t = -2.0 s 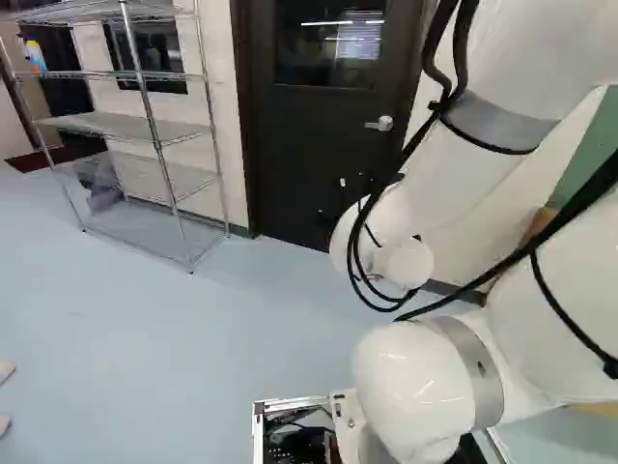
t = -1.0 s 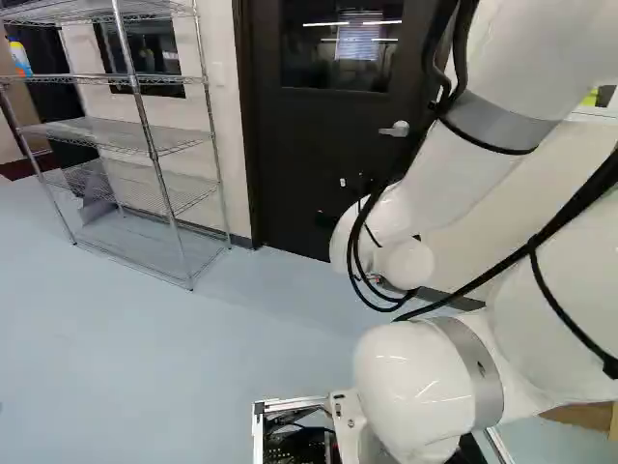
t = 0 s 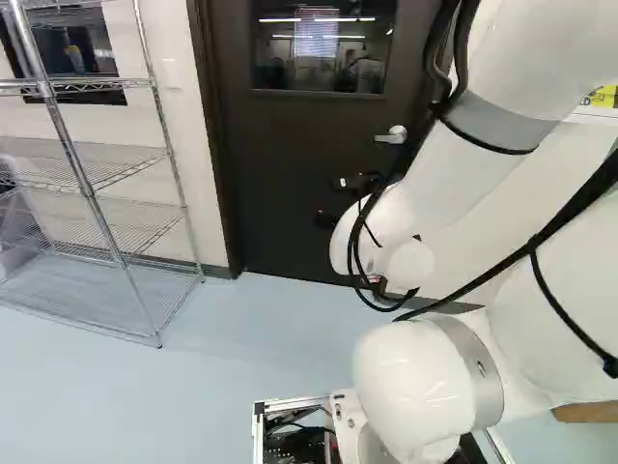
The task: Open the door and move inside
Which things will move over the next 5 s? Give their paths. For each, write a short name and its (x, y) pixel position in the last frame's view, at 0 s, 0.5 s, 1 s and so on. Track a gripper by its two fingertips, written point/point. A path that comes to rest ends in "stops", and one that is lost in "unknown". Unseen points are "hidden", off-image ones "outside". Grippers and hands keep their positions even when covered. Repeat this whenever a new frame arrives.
dark door with window: (316, 129) (295, 134) (265, 141) (247, 146) stops
robot's right gripper: (320, 210)/(362, 208) (320, 210)/(362, 208) (320, 210)/(362, 208) (320, 210)/(362, 208) (320, 210)/(362, 208) (320, 203)/(361, 201) (319, 189)/(361, 188) (319, 175)/(361, 174) (318, 161)/(360, 160) (317, 147)/(359, 146) (314, 135)/(356, 132)

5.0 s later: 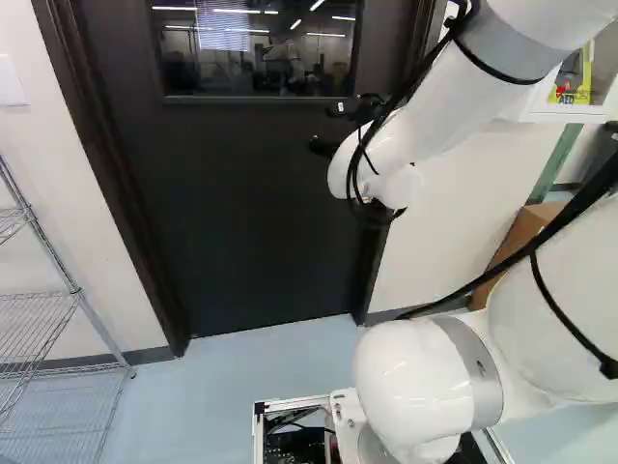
robot's right gripper: (314, 135)/(356, 132) (312, 127)/(353, 120) (311, 133)/(351, 127) (310, 144)/(349, 138) (309, 155)/(347, 148) (308, 165)/(345, 159) (308, 173)/(344, 168) (314, 173)/(351, 167) (317, 164)/(356, 158) (318, 153)/(358, 146) (318, 138)/(357, 132)

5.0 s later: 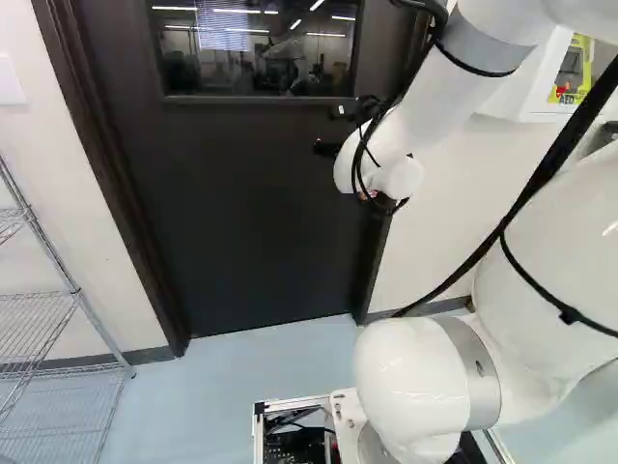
dark door with window: (248, 147) (248, 147) (248, 147) (248, 147) (248, 146) (247, 144) (246, 143) (242, 140) (236, 137) (230, 135) (224, 134)
robot's right gripper: (318, 138)/(357, 132) (318, 139)/(357, 134) (318, 150)/(355, 145) (317, 160)/(353, 155) (317, 168)/(352, 164) (310, 175)/(343, 170) (299, 176)/(330, 171) (288, 173)/(318, 167) (280, 169)/(309, 163) (271, 166)/(299, 159) (261, 164)/(287, 155)

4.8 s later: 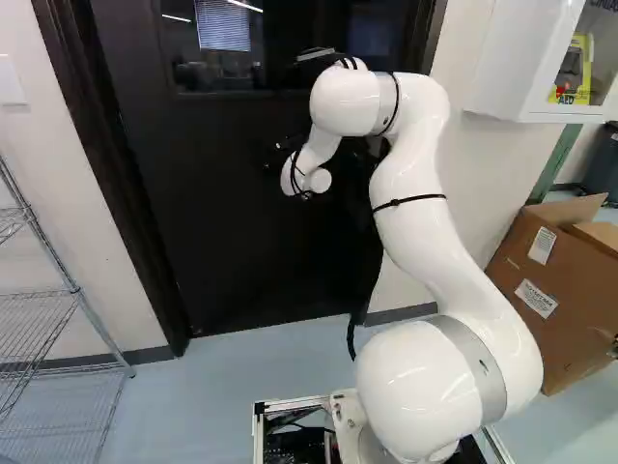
robot's right gripper: (265, 165)/(292, 157) (258, 163)/(283, 153) (258, 163)/(284, 153) (267, 165)/(293, 155) (276, 167)/(303, 158) (284, 170)/(312, 162) (291, 174)/(320, 166) (297, 177)/(329, 171) (304, 181)/(337, 177) (312, 186)/(348, 183) (318, 192)/(356, 190)

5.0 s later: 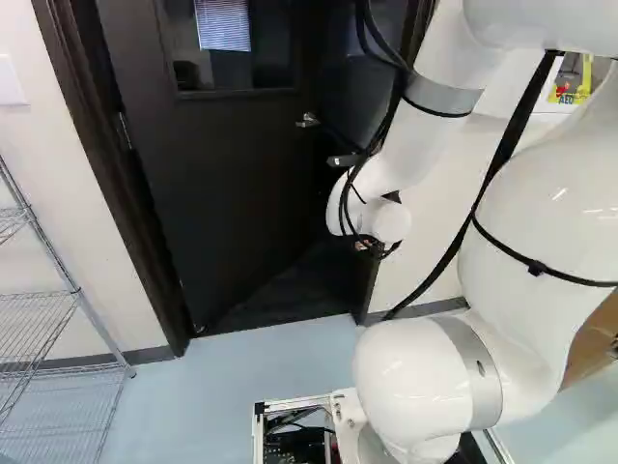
dark door with window: (219, 133) (219, 133) (218, 133) (220, 133) (231, 134) (242, 135) (239, 141) (222, 148) (199, 157) (176, 169) (171, 178)

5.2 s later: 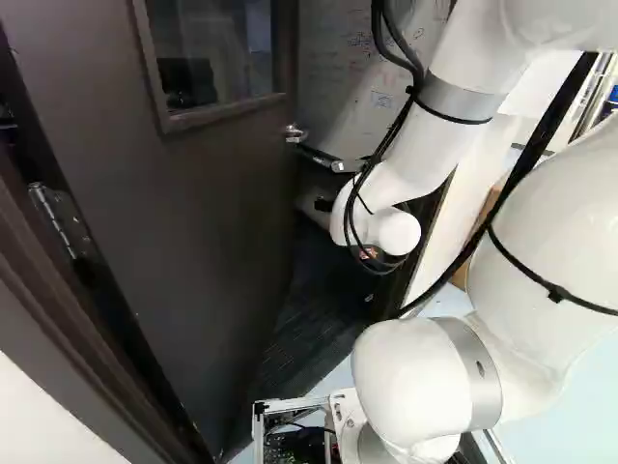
dark door with window: (174, 181) (178, 185) (178, 185) (178, 185) (177, 185) (177, 185) (176, 185) (175, 185) (171, 185) (166, 184) (162, 184)
robot's right gripper: (321, 197)/(360, 195) (321, 197)/(360, 195) (319, 196)/(357, 194) (309, 194)/(347, 190) (298, 193)/(335, 188) (286, 193)/(322, 185) (274, 193)/(309, 183) (263, 193)/(297, 182) (252, 194)/(286, 182) (240, 195)/(274, 181) (229, 194)/(263, 181)

